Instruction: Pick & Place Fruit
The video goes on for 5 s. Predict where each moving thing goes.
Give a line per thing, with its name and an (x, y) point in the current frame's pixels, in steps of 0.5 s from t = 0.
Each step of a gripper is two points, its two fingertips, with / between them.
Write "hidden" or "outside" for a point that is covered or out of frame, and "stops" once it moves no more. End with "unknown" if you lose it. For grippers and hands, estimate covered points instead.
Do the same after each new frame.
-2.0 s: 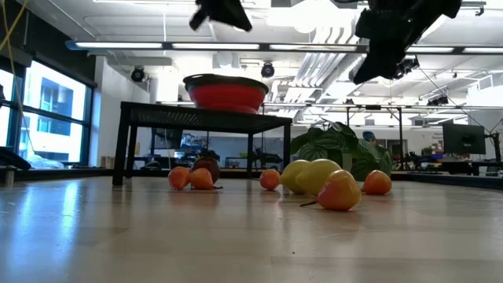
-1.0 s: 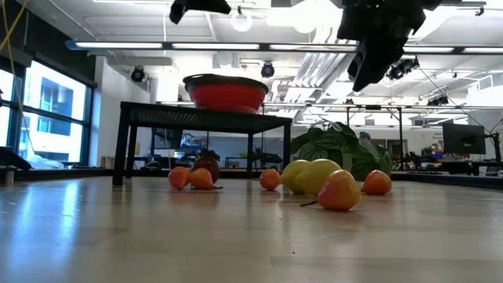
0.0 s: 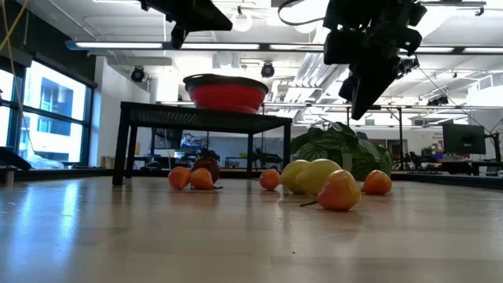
red-orange cherry: (377, 183) (377, 183) (377, 183) (377, 183) (377, 183) (377, 183) (377, 183) (377, 183) (377, 183) (377, 183) (364, 158)
robot's right gripper: (356, 118)/(356, 118) (357, 116)/(357, 116) (359, 111)/(353, 117) (377, 138)/(360, 146) (378, 167)/(365, 170) (379, 193)/(363, 193) (394, 193)/(376, 192) (387, 191)/(371, 191) (387, 190)/(371, 191) (383, 189)/(369, 190) (381, 182)/(372, 184)

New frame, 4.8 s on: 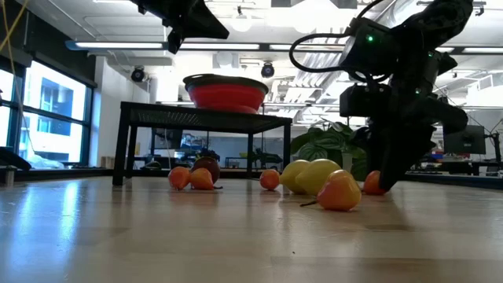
red-orange cherry: (377, 183) (344, 120) (310, 56) (294, 22) (290, 18) (269, 33) (262, 34) (259, 31) (257, 29) stops
robot's left gripper: (230, 35)/(230, 35) (229, 35)/(229, 35) (225, 20)/(225, 20) (224, 6)/(224, 6) (229, 16)/(229, 16) (230, 18)/(233, 11) (238, 16)/(240, 5) (242, 16)/(244, 4) (250, 20)/(253, 9) (251, 18)/(253, 13) (252, 16)/(252, 15)
robot's right gripper: (381, 189)/(372, 190) (356, 137)/(350, 141) (307, 54)/(308, 62) (287, 18)/(289, 23) (286, 12)/(288, 18) (264, 30)/(266, 35) (252, 23)/(253, 29) stops

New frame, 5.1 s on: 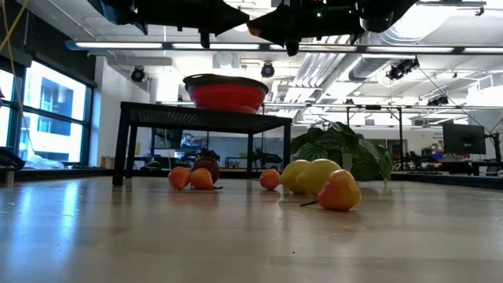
red-orange cherry: (255, 28) (255, 28) (254, 28) (249, 37) (237, 58) (222, 69) hidden hidden hidden hidden hidden
robot's left gripper: (252, 16)/(252, 15) (251, 16)/(251, 16) (251, 16)/(251, 16) (250, 19)/(250, 19) (238, 46)/(238, 46) (224, 60)/(224, 60) (230, 85)/(230, 85) (228, 89)/(228, 89) (226, 90)/(230, 88) (229, 68)/(235, 63) (236, 41)/(237, 40)
robot's right gripper: (252, 24)/(253, 30) (252, 24)/(253, 30) (252, 25)/(253, 32) (256, 45)/(262, 55) (275, 46)/(281, 54) stops

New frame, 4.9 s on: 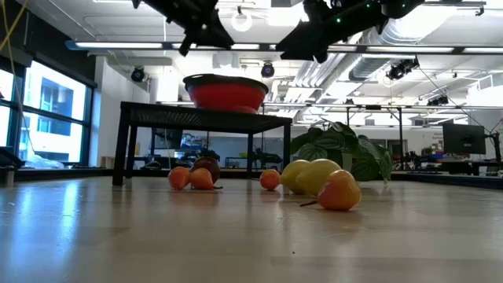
robot's left gripper: (233, 46)/(236, 43) (239, 38)/(240, 37) (239, 38)/(240, 37) (246, 26)/(247, 24) (252, 7)/(252, 5) outside outside stops
robot's right gripper: (277, 48)/(281, 57) (284, 39)/(287, 45) (287, 47)/(289, 52) (295, 42)/(295, 45) (307, 37)/(307, 40) (314, 26)/(313, 29) (305, 42)/(305, 44) (299, 49)/(299, 50) (292, 89)/(291, 89) (296, 136)/(286, 141) (300, 150)/(286, 154)

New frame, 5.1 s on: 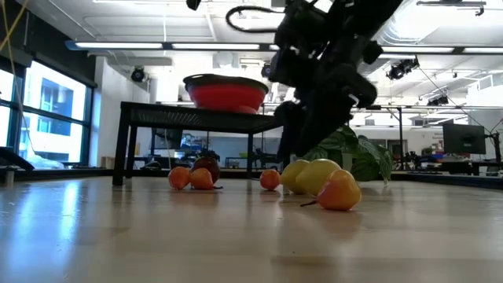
yellow lemon: (299, 177) (297, 176) (298, 176) (298, 176) (295, 176) (291, 158) (274, 97) (272, 39) (258, 32) (240, 38) (232, 53)
yellow lemon: (321, 178) (333, 178) (339, 178) (335, 179) (323, 180) (313, 180) (309, 180) (306, 180) (313, 180) (324, 179) (330, 179)
orange-yellow cherry with stem: (340, 191) (340, 191) (340, 191) (340, 191) (342, 191) (356, 190) (362, 190) (362, 190) (363, 191) (365, 191) (368, 191)
robot's right gripper: (298, 154)/(283, 158) (304, 174)/(290, 176) (305, 174)/(288, 176) (305, 184)/(288, 184) (303, 183)/(290, 184) (303, 170)/(289, 172) (281, 101)/(273, 108) (267, 38)/(267, 46) (257, 13)/(261, 23) (234, 20)/(240, 27) (224, 64)/(230, 71)

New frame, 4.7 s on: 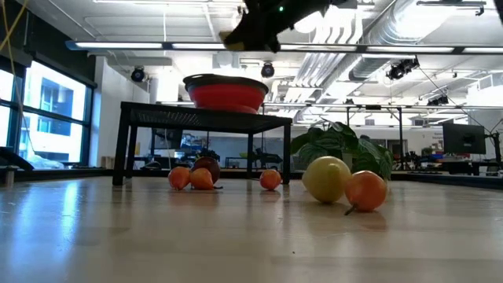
yellow lemon: (233, 40) (230, 61) (228, 78) (227, 79) hidden hidden hidden hidden hidden hidden hidden
yellow lemon: (328, 179) (331, 180) (330, 180) (315, 179) (303, 178) (291, 178) (273, 178) (260, 178) stops
robot's right gripper: (228, 40)/(235, 47) (225, 76)/(231, 81) (226, 78)/(232, 82) (226, 78)/(232, 82) (225, 77)/(233, 82) (231, 49)/(238, 53) (233, 43)/(240, 48) (233, 43)/(236, 46) (244, 31)/(244, 33) (250, 38)/(250, 38) (257, 38)/(257, 38)

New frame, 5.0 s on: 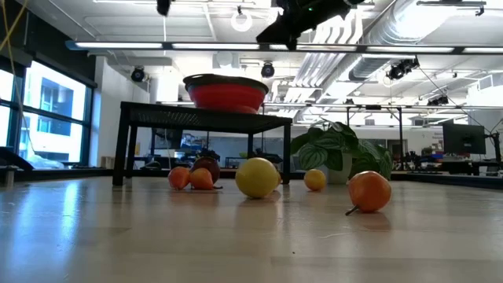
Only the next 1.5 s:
yellow lemon: (257, 178) (262, 178) (268, 178) (273, 178)
robot's left gripper: outside (206, 8)/(206, 8) outside outside
robot's right gripper: (257, 38)/(257, 38) (281, 44)/(281, 44) (298, 42)/(298, 42) (310, 56)/(310, 56)

